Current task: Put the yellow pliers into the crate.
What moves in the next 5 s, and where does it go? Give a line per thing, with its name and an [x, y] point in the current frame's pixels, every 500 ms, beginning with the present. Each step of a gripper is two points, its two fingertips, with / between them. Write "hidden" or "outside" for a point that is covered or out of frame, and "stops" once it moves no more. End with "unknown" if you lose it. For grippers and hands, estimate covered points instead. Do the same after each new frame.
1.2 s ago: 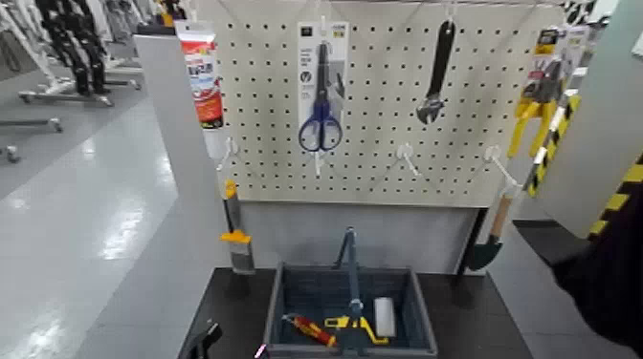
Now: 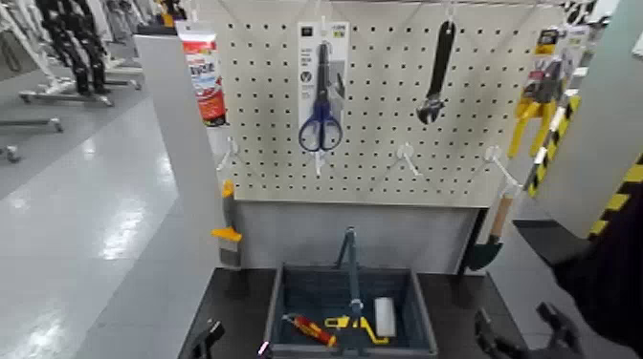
yellow pliers in packaging: [544, 84] [544, 84] [544, 84] [544, 84] [544, 84] [544, 83] [546, 80] [547, 78] [551, 70] [547, 70] [518, 94]
robot's right gripper: [480, 318]/[543, 310] [530, 258]/[593, 253] [555, 194]/[616, 185] [557, 146]/[607, 133] [544, 124]/[575, 112] [518, 115]/[537, 102] [511, 102]/[518, 98] [511, 97]/[512, 95] [512, 90]/[514, 89] [517, 82]/[519, 80] [481, 113]/[483, 111]

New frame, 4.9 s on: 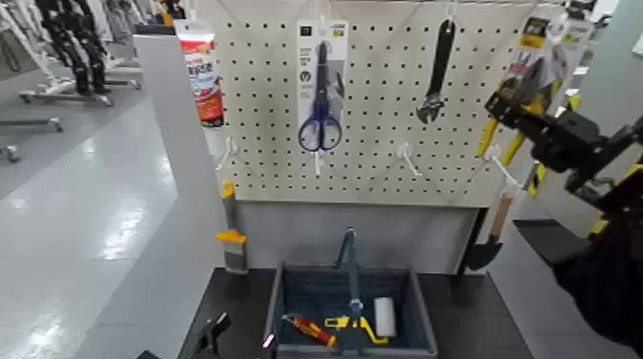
yellow pliers in packaging: [530, 83] [479, 140] [445, 182] [424, 210] [413, 231] [406, 246] [400, 259] [392, 278] [377, 316] stops
robot's right gripper: [491, 103]/[493, 101] [444, 158]/[446, 156] [417, 196]/[418, 195] [399, 222]/[401, 220] [389, 243]/[390, 241] [385, 257]/[387, 256] [380, 272]/[382, 270] [377, 282]/[378, 281] [374, 287]/[384, 279] [379, 290]/[396, 274] [381, 285]/[408, 266]

